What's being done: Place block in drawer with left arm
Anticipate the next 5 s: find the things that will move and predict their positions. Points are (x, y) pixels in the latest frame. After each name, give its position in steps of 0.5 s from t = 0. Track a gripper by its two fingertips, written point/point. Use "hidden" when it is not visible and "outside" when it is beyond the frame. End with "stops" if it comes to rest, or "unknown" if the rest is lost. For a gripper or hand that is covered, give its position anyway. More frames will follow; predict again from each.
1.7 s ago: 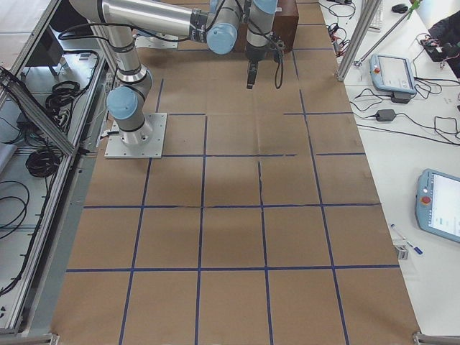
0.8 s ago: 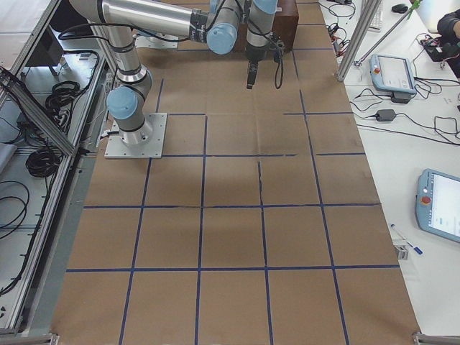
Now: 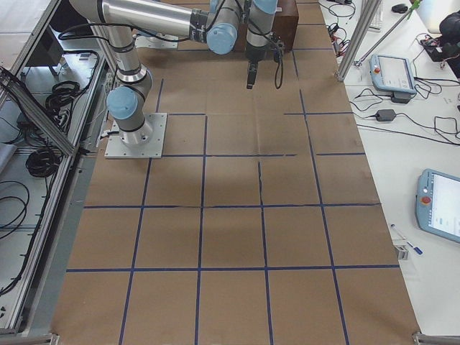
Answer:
robot's left gripper: outside/(250, 2) outside outside outside outside outside outside outside outside stops

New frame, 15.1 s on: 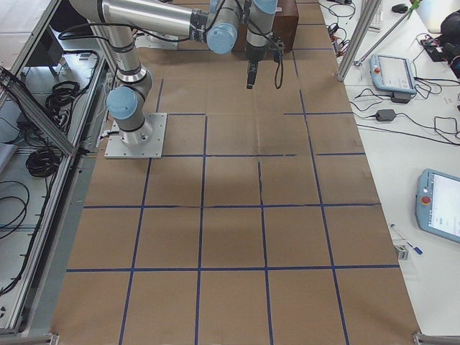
robot's left gripper: outside outside outside outside outside/(243, 2) (242, 0)/(242, 9) stops

